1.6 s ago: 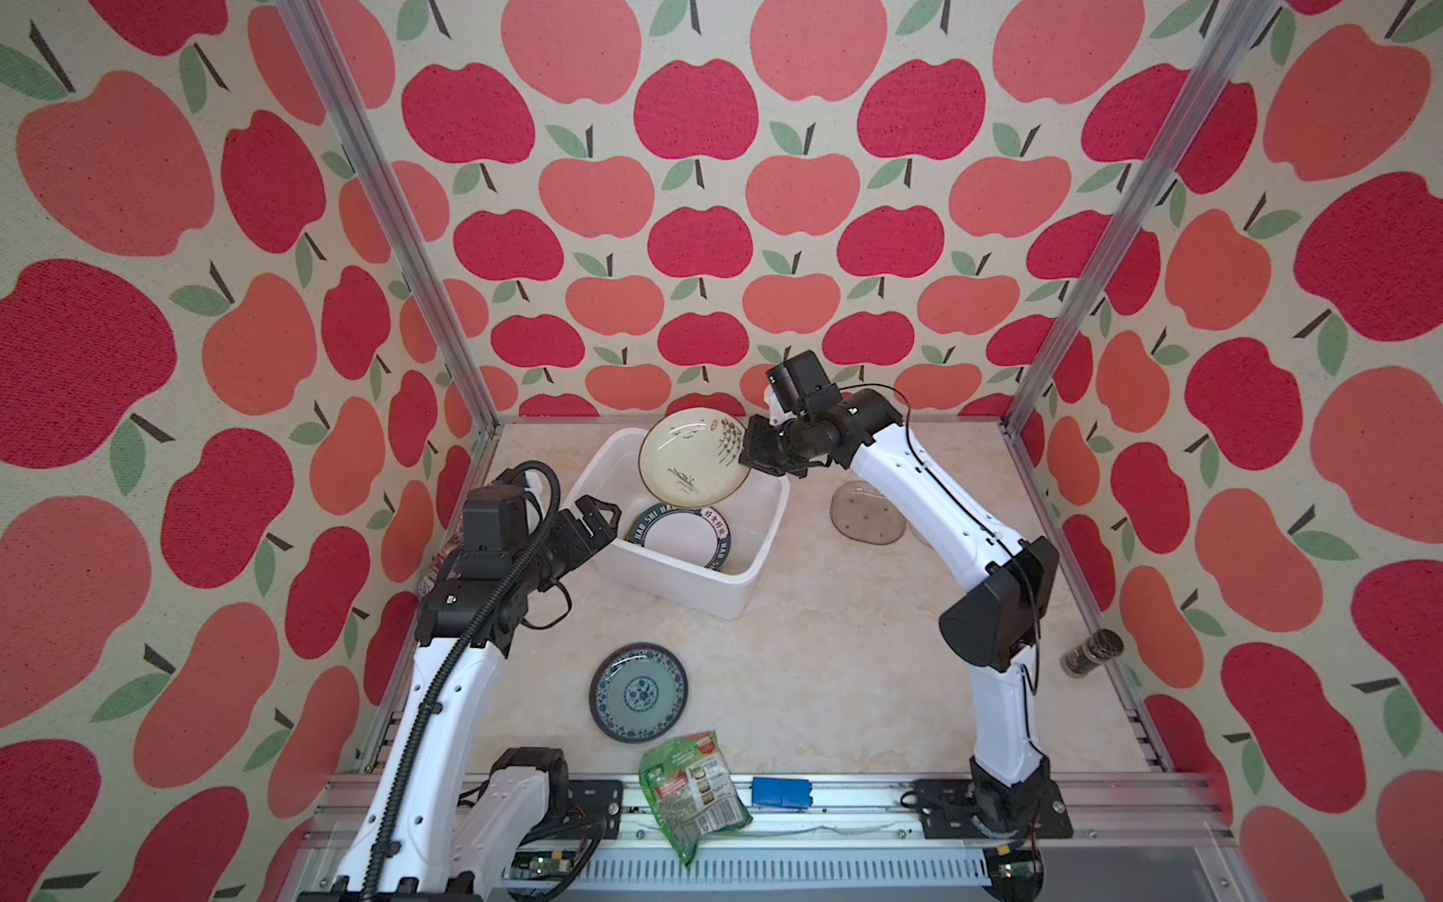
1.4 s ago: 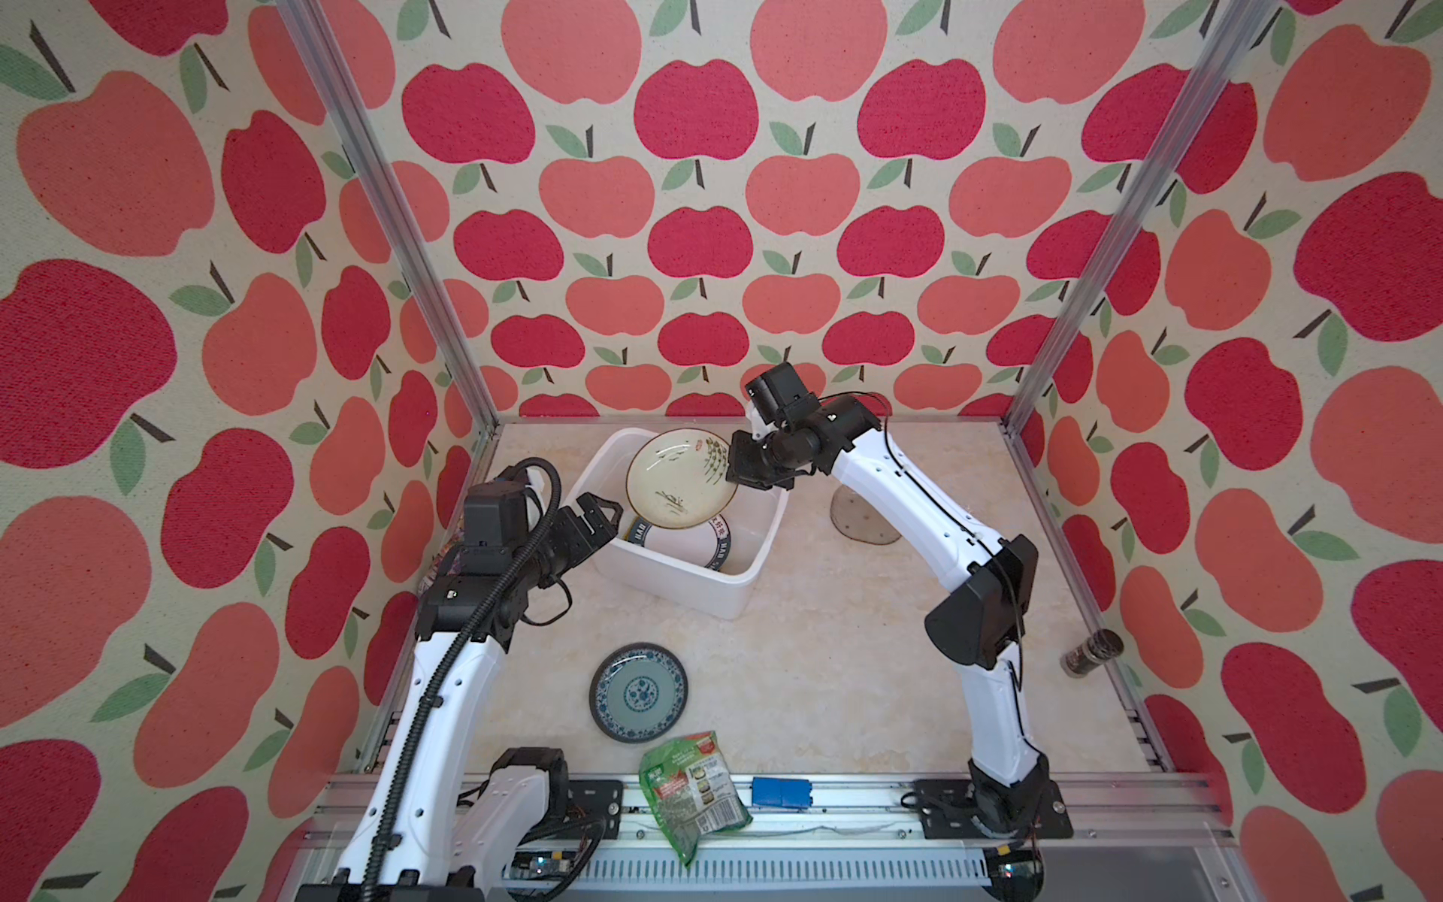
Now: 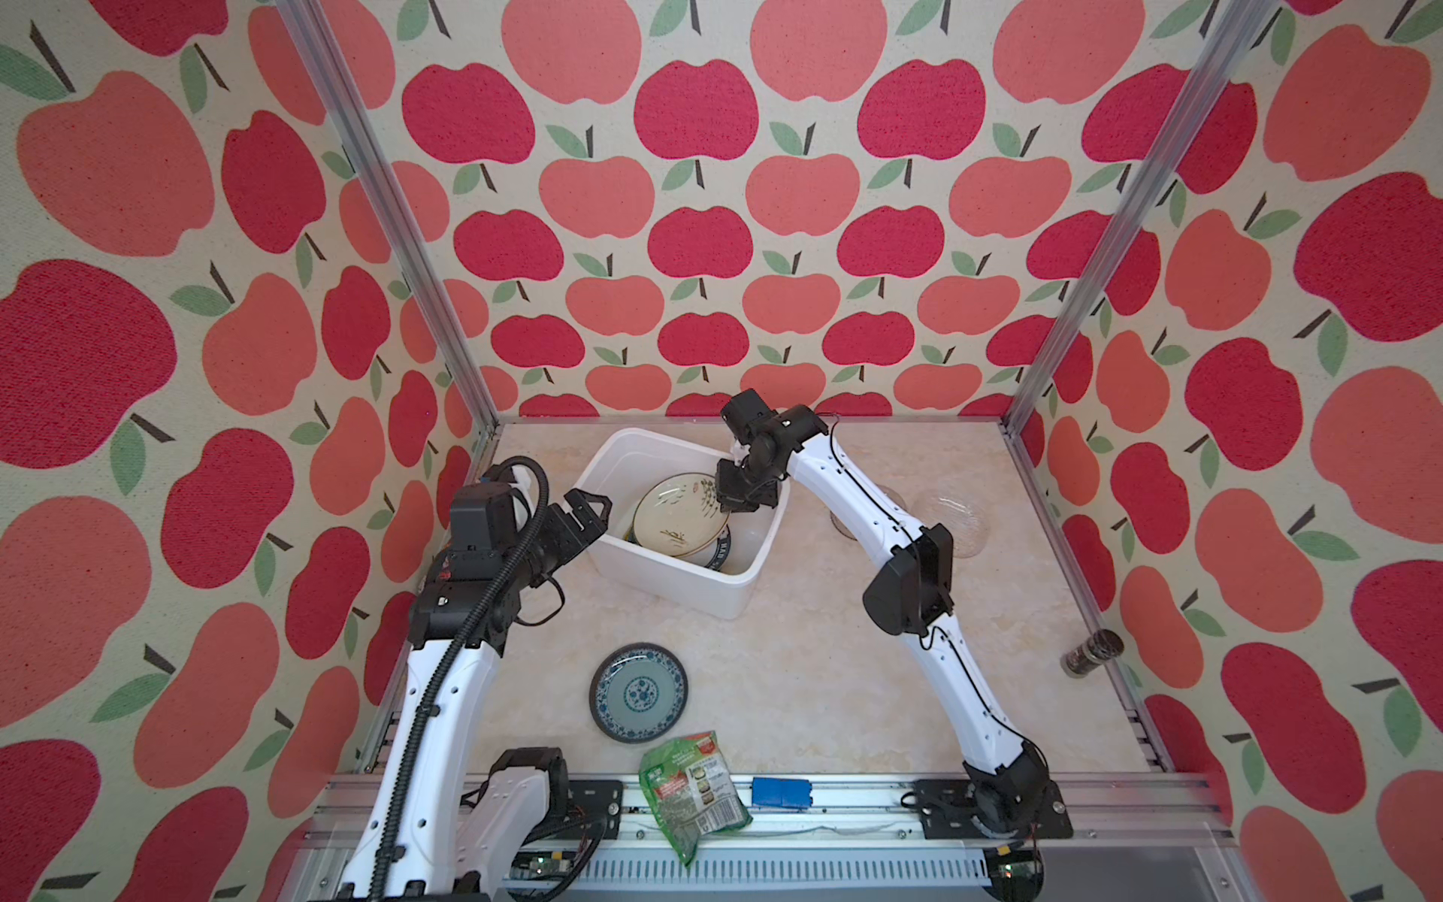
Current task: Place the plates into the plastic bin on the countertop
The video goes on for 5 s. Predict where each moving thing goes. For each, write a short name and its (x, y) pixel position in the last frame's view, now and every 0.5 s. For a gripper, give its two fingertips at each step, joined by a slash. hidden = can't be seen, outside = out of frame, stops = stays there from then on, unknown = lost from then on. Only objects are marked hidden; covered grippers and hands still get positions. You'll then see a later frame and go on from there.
white plastic bin: (676, 521) (676, 521) (676, 521) (676, 521) (676, 521) (676, 521) (676, 521) (681, 515) (699, 494) stops
robot's left gripper: (567, 537)/(608, 501) (555, 538)/(596, 500) (564, 536)/(604, 500) (579, 536)/(622, 508) (599, 572)/(644, 552) (596, 597)/(644, 576) (605, 615)/(649, 593) (620, 601)/(664, 576) (655, 563)/(699, 544) (594, 559)/(638, 536) (587, 584)/(630, 559)
robot's right gripper: (722, 507)/(726, 508) (718, 500)/(727, 503) (724, 442)/(741, 450) (819, 445)/(841, 451) (759, 604)/(778, 602) (695, 659)/(709, 656) (717, 664)/(733, 662) (736, 663)/(754, 667) (717, 671)/(733, 677) (680, 690)/(693, 697) (672, 686)/(682, 692)

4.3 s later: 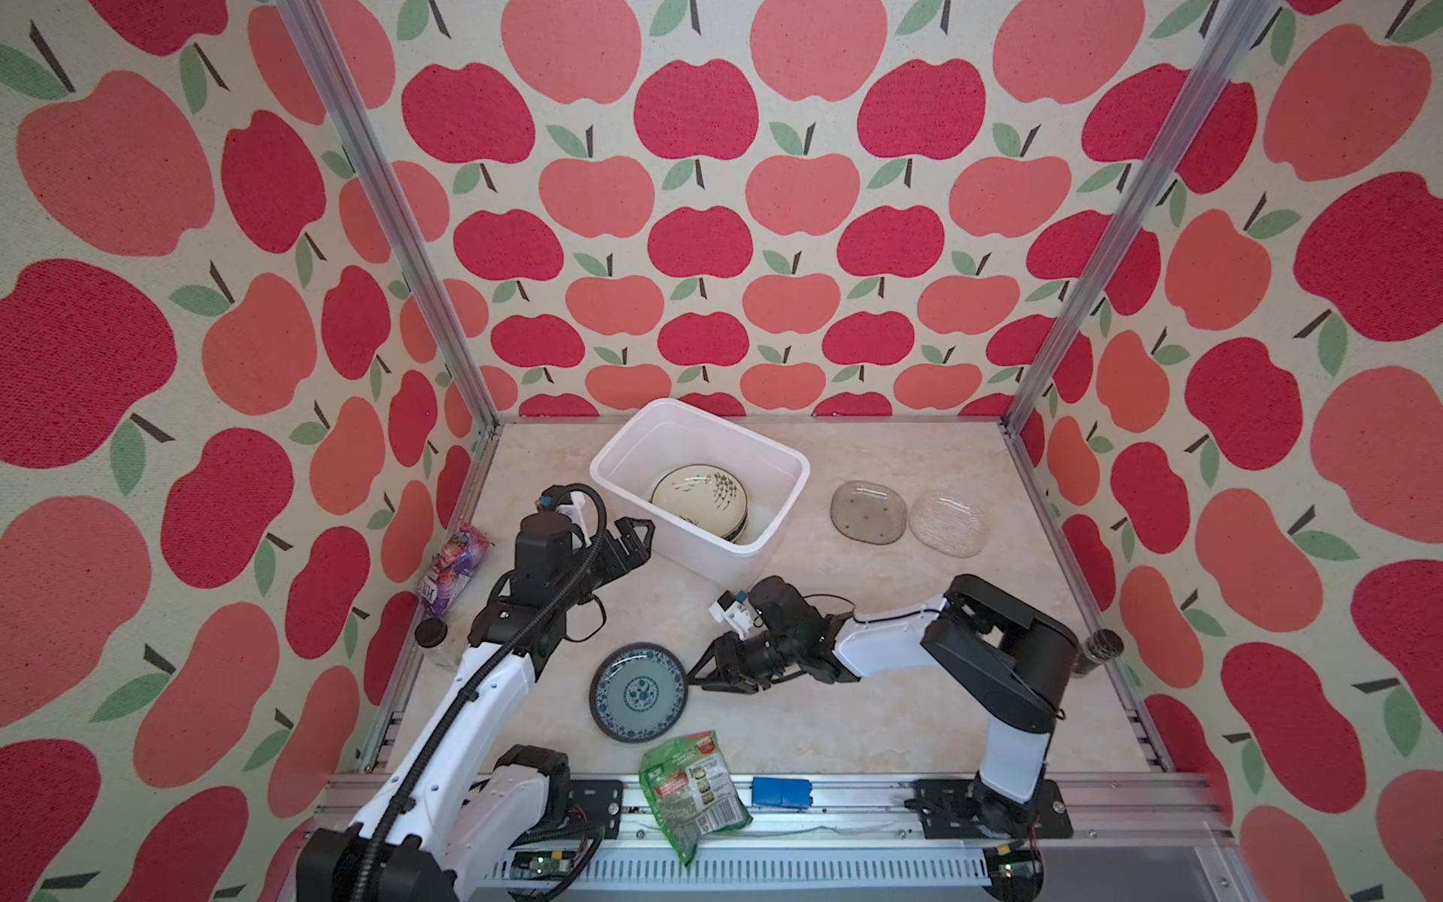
blue patterned plate: (638, 692) (638, 692) (637, 687) (643, 663) (678, 576) (714, 488) (729, 440) (713, 452) (703, 465) (707, 483) (701, 505)
robot's left gripper: (610, 548)/(653, 525) (589, 582)/(633, 557) (582, 587)/(624, 561) (580, 594)/(622, 568) (587, 575)/(627, 548) (589, 525)/(628, 498) (604, 513)/(642, 489) (600, 518)/(639, 492) (593, 528)/(632, 502) stops
robot's right gripper: (688, 681)/(702, 687) (676, 687)/(687, 693) (670, 687)/(676, 690) (680, 684)/(681, 685) (743, 666)/(745, 667) (792, 477)/(793, 477) (750, 445)/(752, 445) (728, 452)/(729, 453) (735, 473)/(737, 474) stops

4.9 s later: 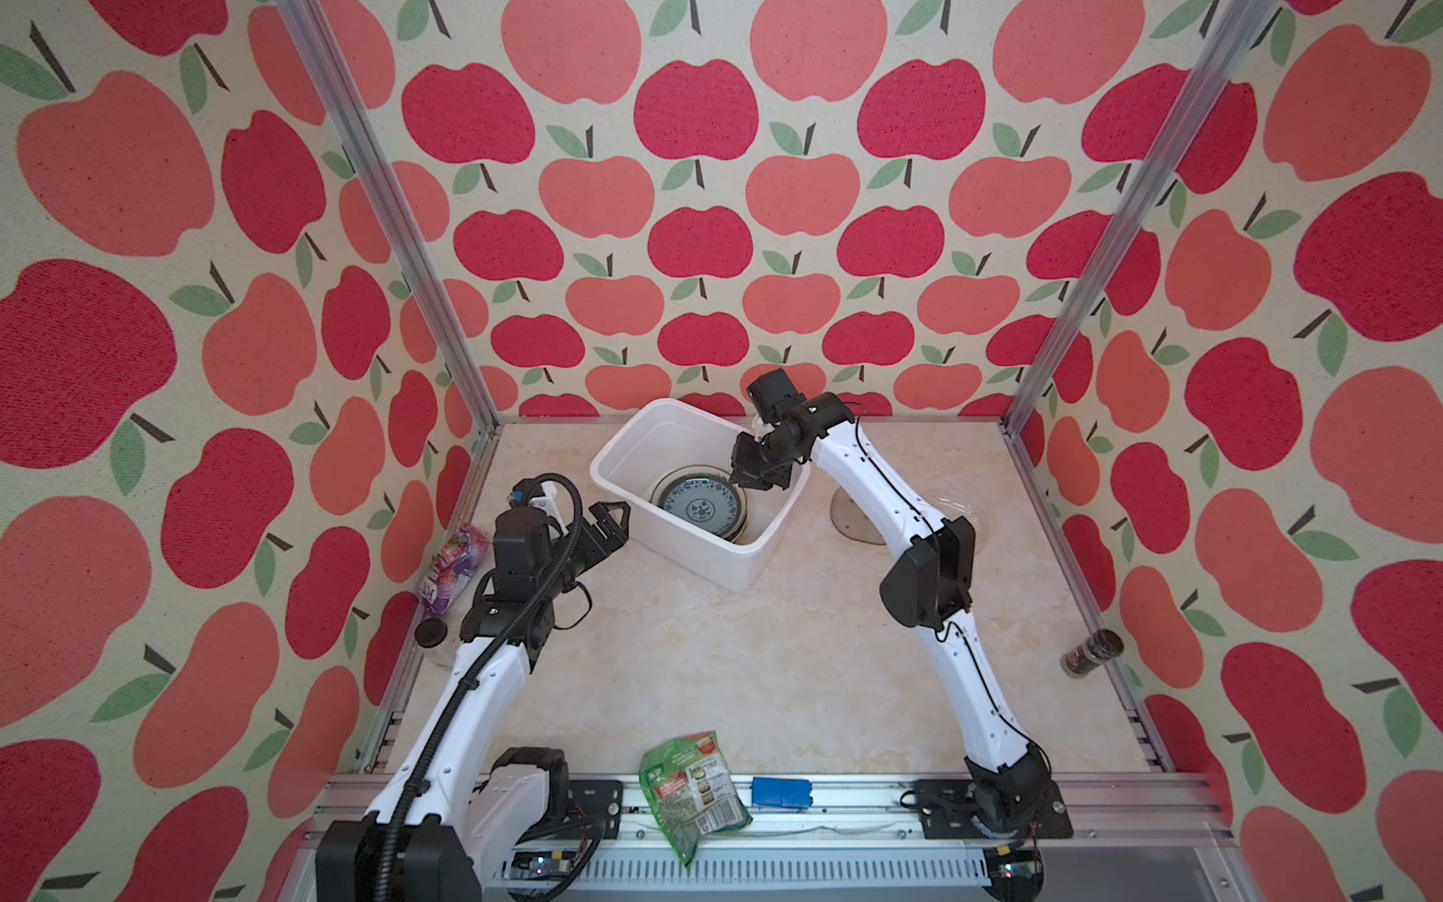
smoky glass plate: (868, 512) (868, 512) (868, 512) (868, 512) (868, 512) (868, 512) (865, 512) (868, 502) (884, 406) (789, 360) (717, 407)
robot's left gripper: (588, 533)/(627, 506) (595, 541)/(634, 519) (632, 540)/(674, 525) (643, 547)/(684, 532) (639, 551)/(680, 536) (629, 557)/(671, 541) (611, 551)/(651, 533) (584, 550)/(625, 527) (547, 501)/(588, 474) (550, 476)/(587, 448) (561, 476)/(596, 448)
robot's right gripper: (731, 479)/(739, 483) (827, 400)/(845, 411) (887, 534)/(900, 550) (887, 550)/(897, 565) (884, 541)/(894, 556) (885, 536)/(892, 548) (885, 537)/(889, 543) (884, 544)/(885, 544) (932, 441)/(933, 442) (824, 380)/(825, 381) (742, 429)/(743, 430)

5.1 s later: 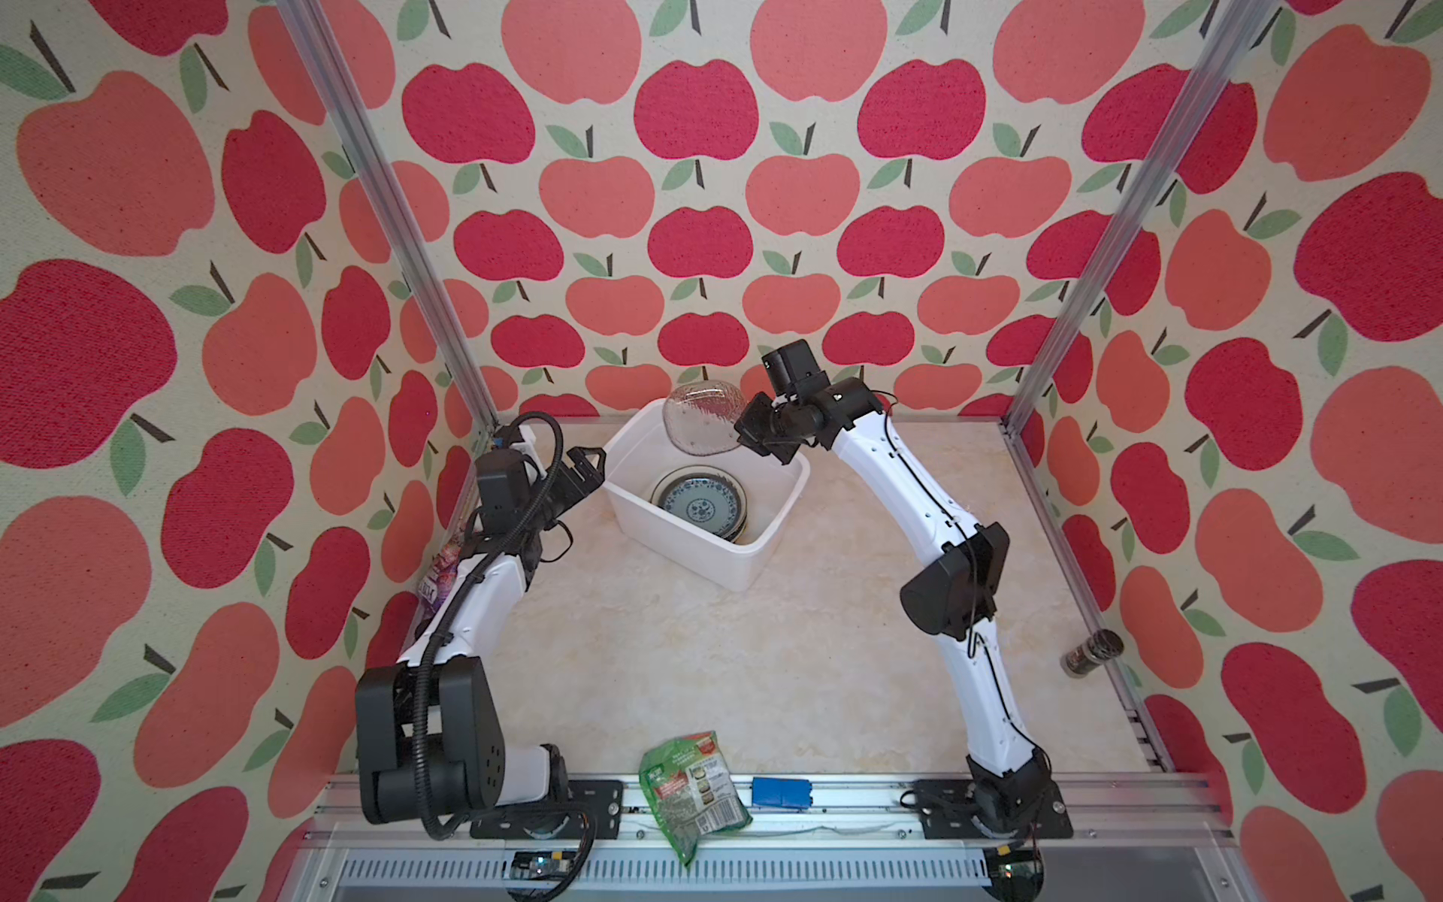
smoky glass plate: (706, 419) (694, 444) (690, 456) (692, 463) (692, 472) (696, 493) stops
robot's left gripper: (567, 479)/(602, 452) (563, 494)/(601, 465) (553, 506)/(588, 473) (550, 511)/(583, 476) (544, 512)/(576, 476) (543, 519)/(575, 483) (539, 520)/(572, 483) (541, 511)/(573, 474) (566, 501)/(603, 471) (612, 500)/(654, 480) (607, 508)/(649, 489)
robot's right gripper: (740, 438)/(740, 439) (731, 460)/(731, 461) (725, 477)/(726, 478) (728, 483)/(728, 484) (727, 489)/(728, 489) (724, 494)/(726, 495) (724, 528)/(731, 532) (730, 467)/(741, 477) (839, 423)/(854, 444) (937, 536)/(950, 558) (989, 554)/(1002, 576)

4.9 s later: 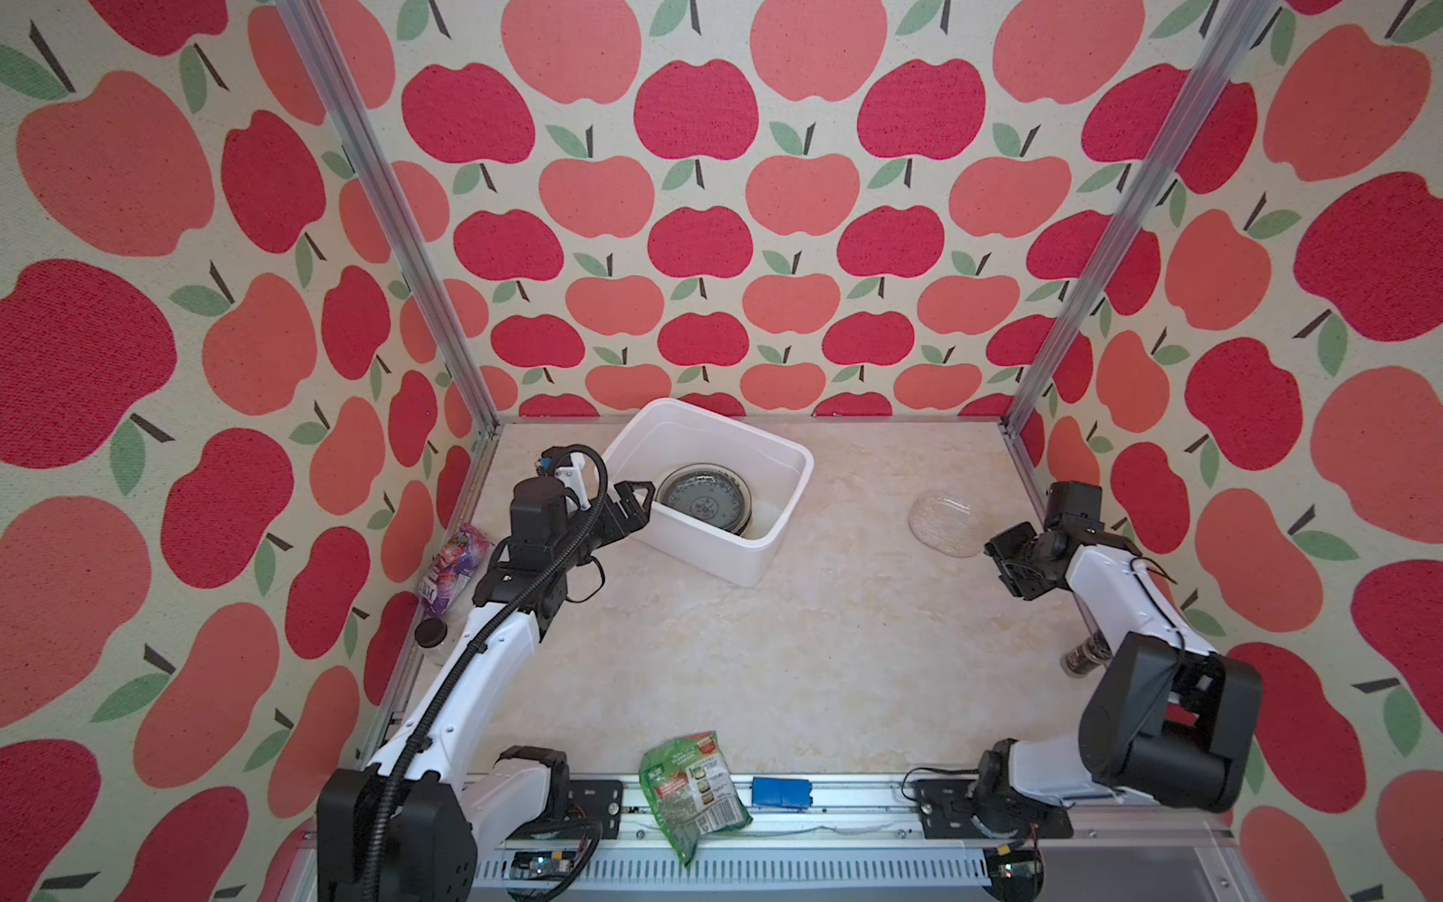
clear glass plate: (947, 523) (947, 523) (947, 523) (947, 523) (943, 520) (944, 515) (936, 447) (843, 355) (750, 387) (707, 447) (703, 479)
robot's left gripper: (609, 505)/(652, 486) (606, 511)/(647, 492) (604, 512)/(643, 491) (601, 517)/(640, 495) (595, 516)/(634, 494) (593, 516)/(632, 493) (591, 515)/(630, 492) (591, 519)/(631, 494) (584, 515)/(625, 487) (599, 513)/(636, 483) (602, 453)/(641, 425)
robot's right gripper: (988, 552)/(1001, 575) (984, 545)/(996, 565) (978, 543)/(989, 562) (969, 543)/(977, 557) (968, 542)/(972, 548) (966, 543)/(966, 544) (960, 492)/(961, 493) (879, 372)/(879, 373) (773, 382)/(773, 383) (744, 453)/(745, 454) (740, 480)/(741, 481)

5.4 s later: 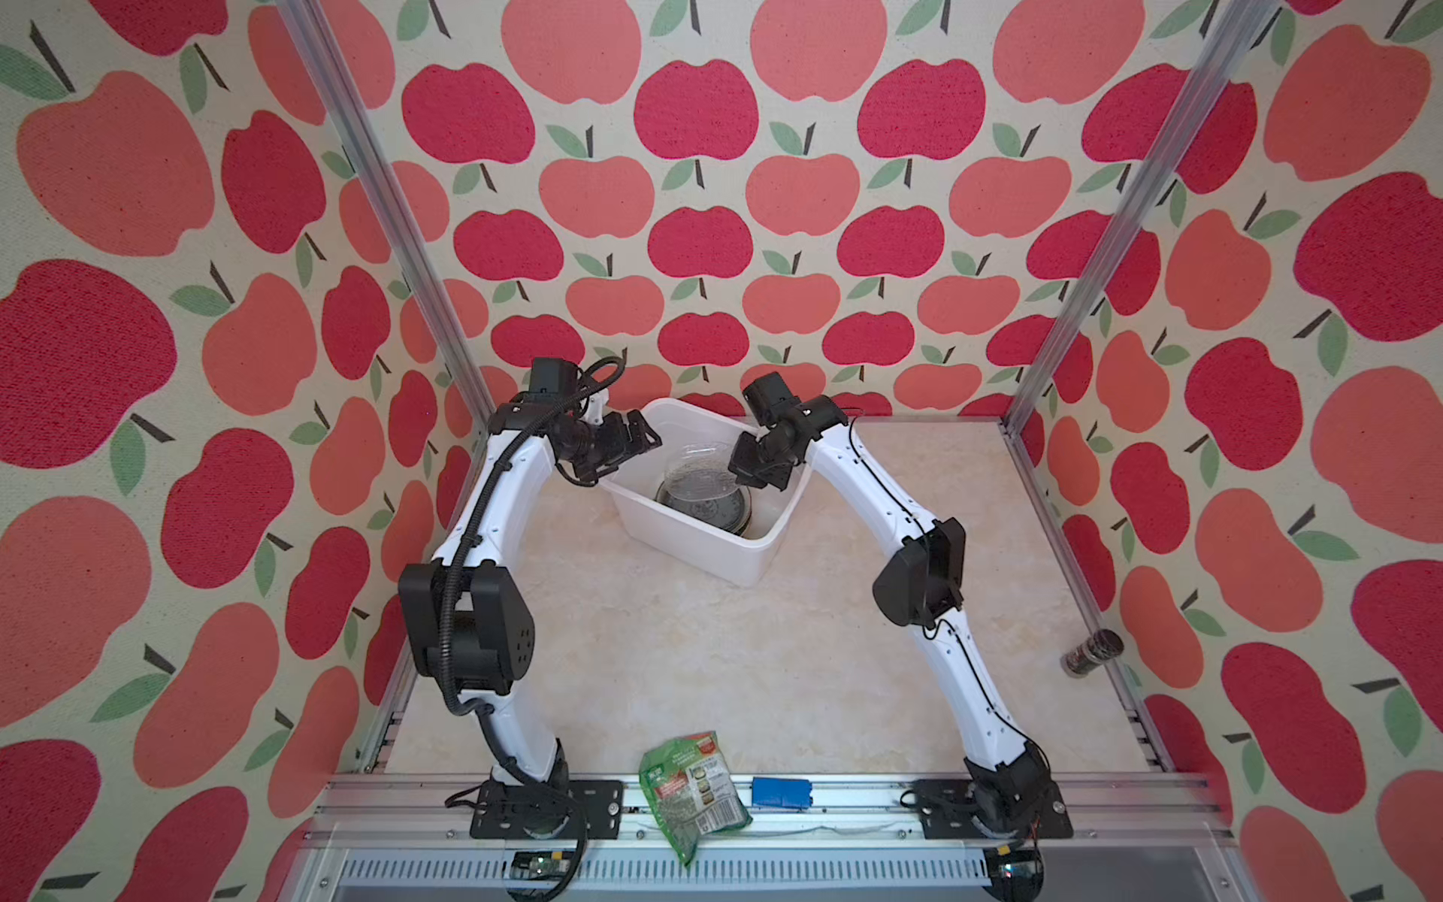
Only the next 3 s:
robot's left gripper: (619, 464)/(661, 440) (621, 472)/(662, 448) (601, 447)/(644, 423) (551, 450)/(603, 426) (568, 533)/(624, 519) (517, 535)/(581, 521) (508, 569)/(562, 553)
robot's right gripper: (737, 480)/(738, 481) (733, 481)/(742, 486) (720, 445)/(727, 450) (848, 346)/(868, 360) (885, 475)/(937, 488) (900, 518)/(955, 527) (906, 503)/(962, 509)

